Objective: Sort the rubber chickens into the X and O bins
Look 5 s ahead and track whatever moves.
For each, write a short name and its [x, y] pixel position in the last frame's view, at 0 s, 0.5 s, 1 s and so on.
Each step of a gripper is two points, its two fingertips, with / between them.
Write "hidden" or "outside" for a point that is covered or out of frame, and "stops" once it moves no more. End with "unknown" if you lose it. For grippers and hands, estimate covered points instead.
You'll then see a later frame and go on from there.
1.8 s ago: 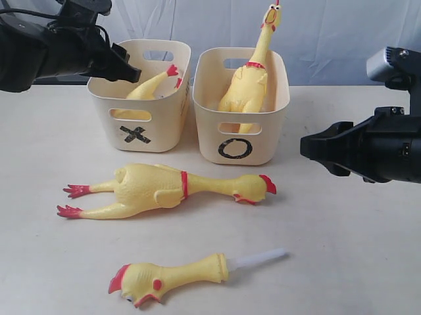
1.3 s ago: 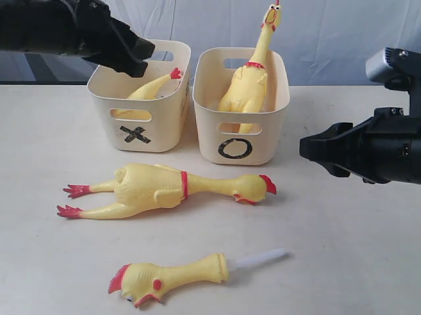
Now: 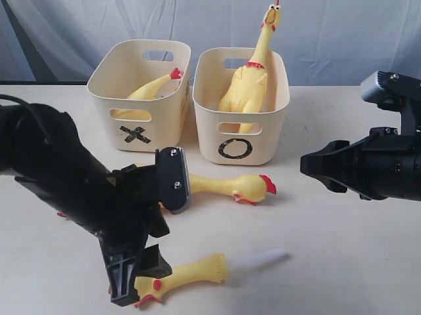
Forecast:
rubber chicken head with white tube: [183, 276] [183, 276] [183, 276] [184, 278] [188, 266] [174, 180] [143, 79] [129, 30] [138, 38] [140, 48] [151, 72]
robot's left gripper: [165, 235]/[167, 275] [171, 230]/[177, 276] [181, 261]/[185, 307] [179, 275]/[181, 296] [184, 280]/[186, 301] [172, 185]/[179, 200] [125, 55]/[140, 66] [131, 27]/[144, 37] [139, 31]/[151, 38] [143, 49]/[154, 55] [132, 47]/[157, 61]

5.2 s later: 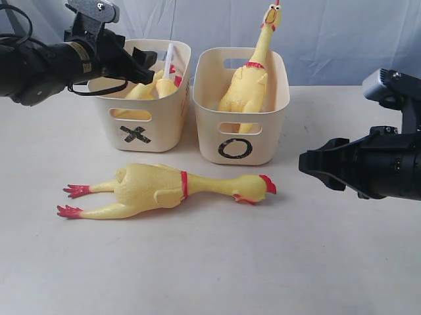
robot's left gripper: [128, 45]/[158, 60] [117, 43]/[139, 52] [49, 75]/[49, 75] [11, 107]/[11, 107] outside outside stops
robot's right gripper: [300, 161]/[326, 163] [300, 161]/[326, 163] [299, 162]/[325, 164] [266, 185]/[290, 180] [221, 166]/[244, 150] [222, 195]/[237, 172] [231, 200]/[238, 174] [218, 199]/[222, 172] [211, 183]/[214, 170] [211, 193]/[217, 166] [214, 198]/[219, 171]

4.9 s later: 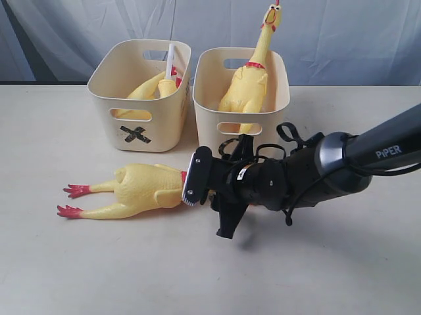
whole rubber chicken with red collar: [163, 190] [161, 188] [147, 179] [196, 102] [239, 65] [246, 82] [239, 83] [232, 86] [227, 93] [226, 92] [227, 88]
robot's right gripper: [214, 199]/[219, 172] [214, 192]/[218, 173] [213, 200]/[216, 187] [204, 134]/[216, 130] [250, 99]/[261, 103] [238, 116]/[247, 122] [229, 105]/[238, 112] [226, 114]/[237, 121] [221, 108]/[240, 121] [225, 106]/[233, 113] [227, 102]/[235, 109]

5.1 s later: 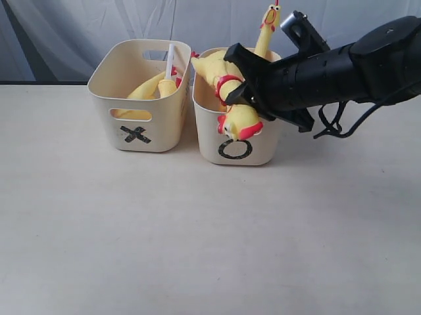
whole rubber chicken with red collar: [227, 87] [231, 72] [241, 83] [246, 90] [242, 96] stops
robot's right gripper: [229, 97]/[236, 103] [233, 84]/[241, 90] [248, 99]/[257, 103] [252, 101]/[261, 105] [247, 96]/[267, 104] [260, 65]/[270, 69] [271, 52]/[271, 52] [292, 1]/[292, 1] outside outside outside

